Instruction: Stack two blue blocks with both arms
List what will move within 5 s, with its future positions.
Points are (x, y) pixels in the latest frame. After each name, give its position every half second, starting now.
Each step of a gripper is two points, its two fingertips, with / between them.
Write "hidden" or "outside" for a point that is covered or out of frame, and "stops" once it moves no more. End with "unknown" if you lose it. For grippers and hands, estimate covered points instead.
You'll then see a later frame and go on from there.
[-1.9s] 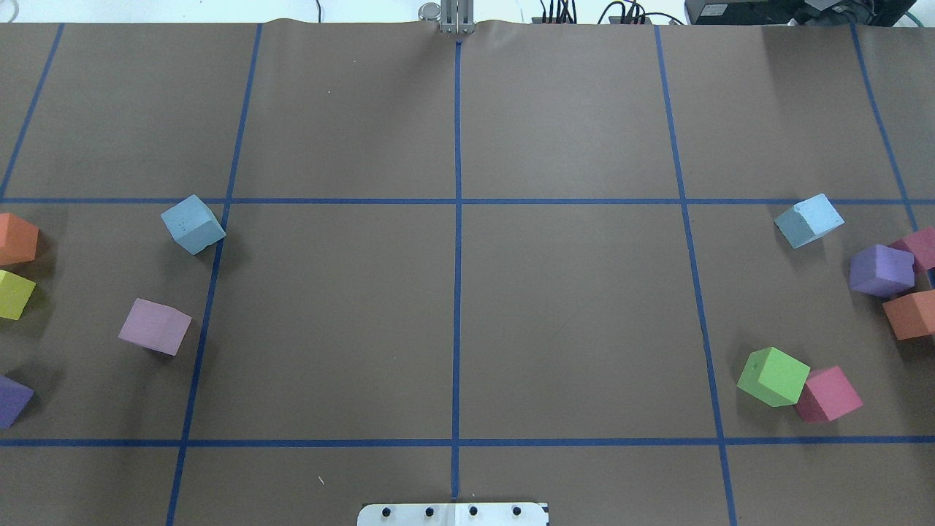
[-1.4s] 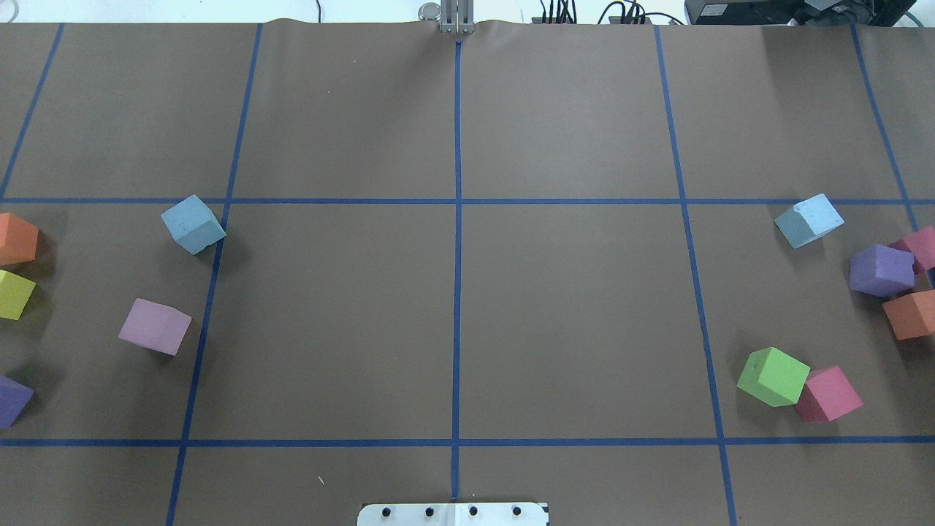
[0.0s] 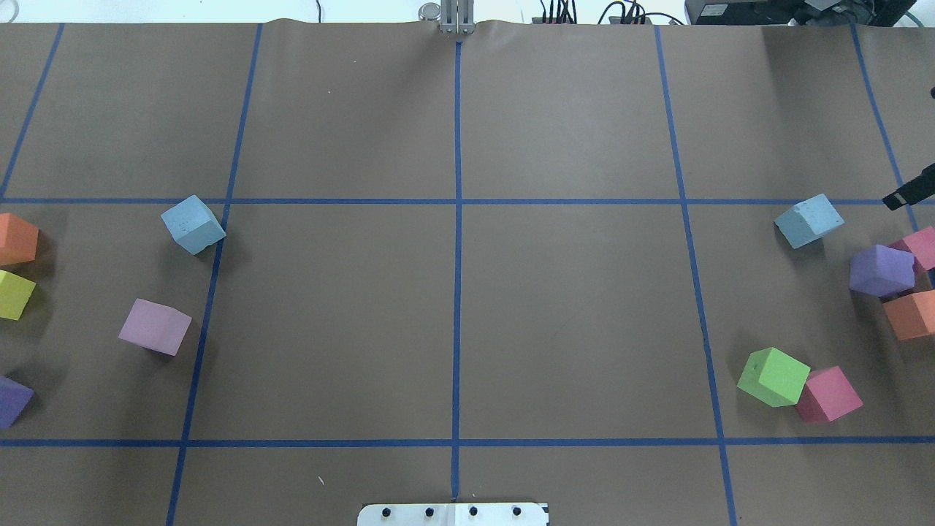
light blue block: (809, 221) (809, 221) (809, 221) (809, 221) (809, 221) (803, 216) (791, 206) (634, 223) (495, 259) (448, 283) (451, 285)
robot's right gripper: (888, 204)/(927, 179) (831, 221)/(870, 203) (807, 228)/(847, 209) (795, 230)/(834, 211) (790, 235)/(830, 215) (782, 233)/(809, 219) (742, 208)/(771, 197) (590, 221)/(623, 219) (458, 263)/(494, 266) (430, 288)/(465, 290) (433, 290)/(468, 291)

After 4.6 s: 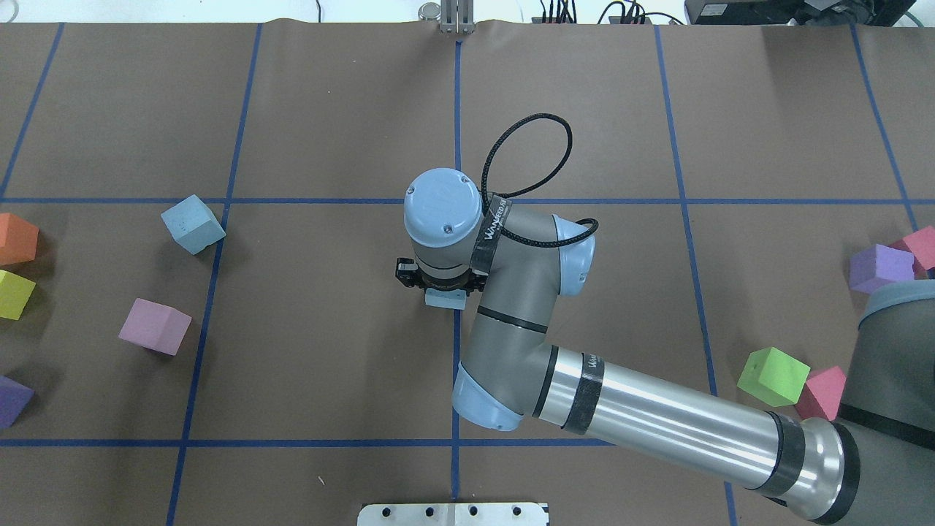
robot's left gripper: outside outside outside outside outside outside outside outside/(8, 173) (57, 129)/(90, 160) (138, 138)/(167, 170) (165, 158)/(191, 192)
robot's right gripper: (430, 289)/(465, 291) (435, 291)/(470, 291) (439, 290)/(474, 290) (423, 278)/(477, 277) (445, 222)/(507, 221) (581, 182)/(643, 170) (740, 153)/(797, 130) (934, 164)/outside outside outside outside

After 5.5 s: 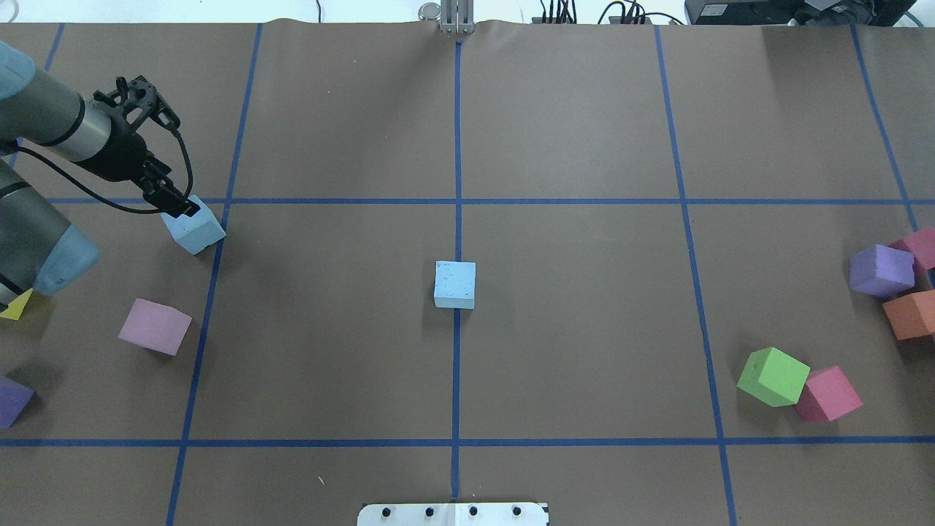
light blue block: (193, 224) (193, 224) (193, 224) (194, 224) (210, 223) (241, 220) (284, 223) (363, 244) (422, 263) (448, 271) (454, 270)
robot's left gripper: (171, 177)/(197, 213) (173, 193)/(198, 229) (175, 206)/(199, 241) (182, 220)/(206, 255) (189, 224)/(209, 254) (211, 221)/(226, 241) (285, 237)/(309, 249) (368, 260)/(399, 265) (409, 282)/(442, 287) (443, 285)/(477, 289) (439, 286)/(472, 290)

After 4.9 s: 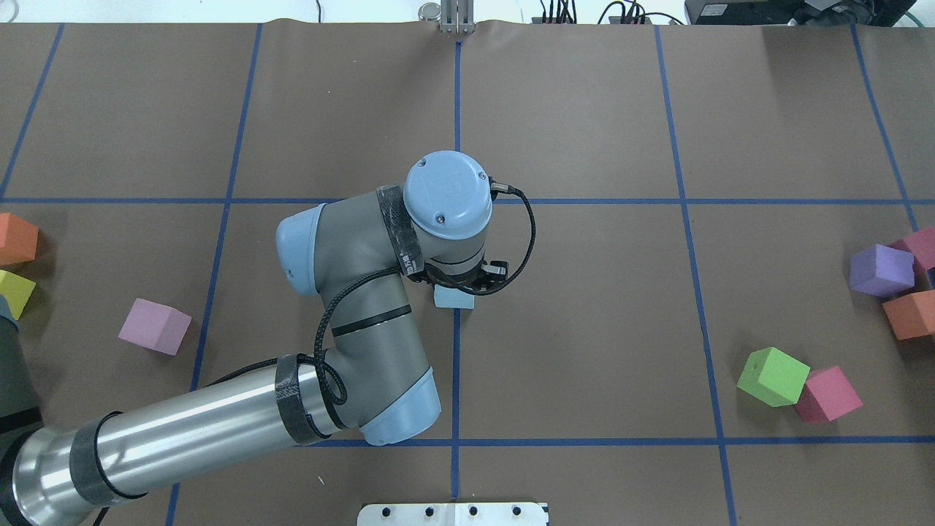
robot's left gripper: (440, 286)/(474, 290) (436, 285)/(469, 290) (441, 282)/(474, 286) (437, 282)/(474, 287) (433, 277)/(479, 283) (426, 243)/(487, 250) (333, 221)/(393, 239) (168, 185)/(223, 210) outside outside outside

